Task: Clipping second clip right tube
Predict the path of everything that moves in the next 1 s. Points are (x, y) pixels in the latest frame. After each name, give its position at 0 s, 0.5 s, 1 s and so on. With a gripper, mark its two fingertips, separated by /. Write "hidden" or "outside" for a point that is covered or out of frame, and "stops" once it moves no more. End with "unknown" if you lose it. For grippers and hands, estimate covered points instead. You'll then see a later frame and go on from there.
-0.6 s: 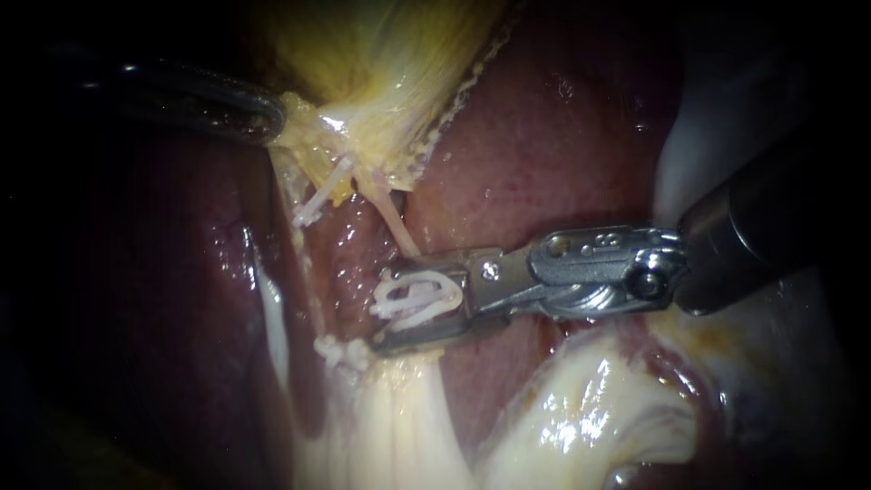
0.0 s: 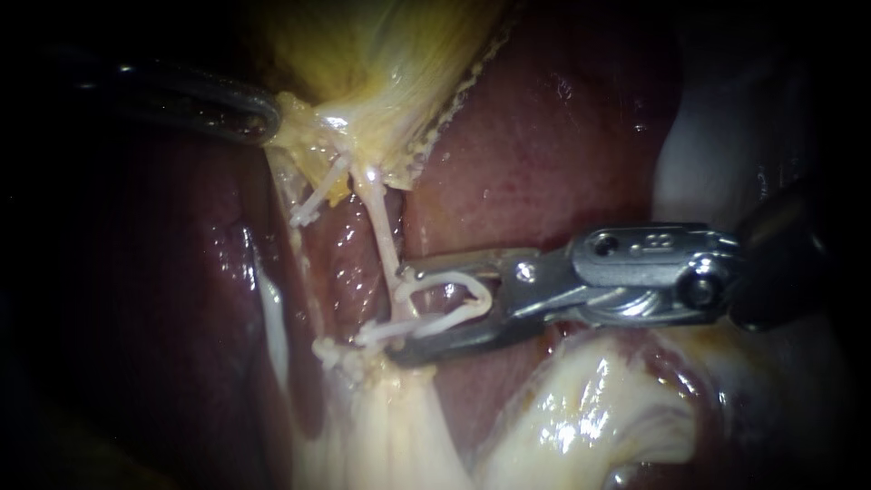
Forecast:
white surgical clip: (444, 304) (450, 277) (414, 295)
right gripper: (400, 268)/(389, 355) (410, 246)/(397, 321) (375, 274)/(364, 339)

